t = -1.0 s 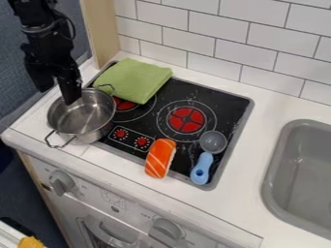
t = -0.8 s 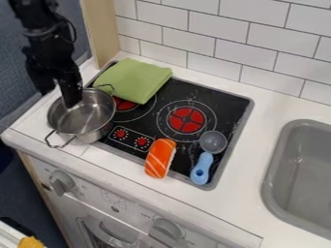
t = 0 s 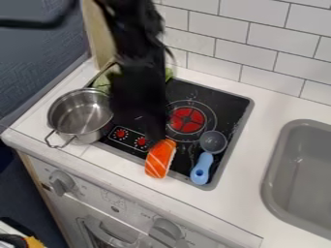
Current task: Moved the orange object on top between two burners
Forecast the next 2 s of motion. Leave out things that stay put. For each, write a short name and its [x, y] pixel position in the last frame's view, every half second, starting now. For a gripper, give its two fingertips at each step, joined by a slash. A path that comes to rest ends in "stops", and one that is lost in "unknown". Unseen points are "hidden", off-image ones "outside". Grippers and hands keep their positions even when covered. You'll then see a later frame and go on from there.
orange salmon sushi toy: [160, 158] [159, 158] [157, 158] [162, 123] [165, 103]
black robot gripper: [122, 128]/[156, 141] [133, 148]/[169, 164] [142, 157]/[168, 170] [149, 124]/[174, 135] [153, 105]/[177, 114]

